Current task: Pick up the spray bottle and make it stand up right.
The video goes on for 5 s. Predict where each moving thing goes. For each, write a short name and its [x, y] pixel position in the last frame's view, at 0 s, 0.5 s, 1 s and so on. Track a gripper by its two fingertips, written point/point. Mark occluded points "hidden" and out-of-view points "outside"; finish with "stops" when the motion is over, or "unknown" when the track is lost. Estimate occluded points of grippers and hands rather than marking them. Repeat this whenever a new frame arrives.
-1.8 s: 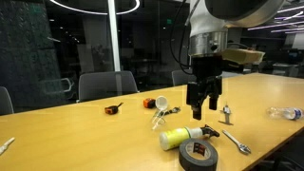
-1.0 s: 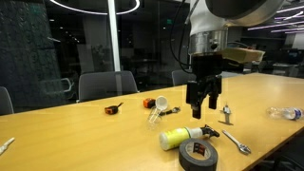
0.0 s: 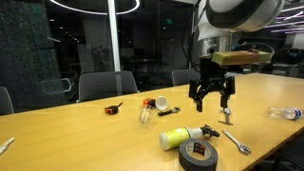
yellow spray bottle: [185, 136] [185, 136] [185, 136] [185, 136] [185, 136] [186, 136] [187, 137] [191, 137] [196, 133] [206, 119] [212, 109]
black duct tape roll: [198, 155] [198, 155] [198, 155] [198, 155] [198, 155] [198, 155] [204, 155] [207, 156] [210, 158] [214, 159] [216, 160]
clear plastic cup: [145, 115] [139, 114] [133, 114] [128, 116] [122, 118] [117, 120] [115, 121] [114, 121] [114, 121] [115, 120] [118, 119]
gripper: [223, 107]/[201, 111] [221, 118]/[197, 118] [218, 129]/[195, 126] [212, 128]/[195, 122] [206, 136]/[196, 128] [206, 141]/[199, 133] [208, 139]/[202, 133] [210, 137]/[207, 134] [219, 131]/[214, 129] [224, 106]/[218, 106] [225, 86]/[220, 87]

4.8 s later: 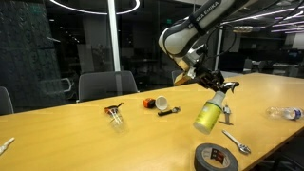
clear plastic cup: [116, 120] [119, 118] [123, 117] [126, 116] [130, 115] [133, 114] [134, 114] [134, 114] [134, 114] [132, 115] [130, 115]
gripper: [225, 91]/[220, 93] [219, 85]/[214, 86] [215, 86]/[211, 86] [217, 89]/[212, 89] [219, 90]/[209, 88] [218, 91]/[207, 89] [212, 95]/[200, 94] [204, 72]/[189, 74] [217, 40]/[194, 45] [252, 42]/[216, 47] [272, 61]/[230, 65]

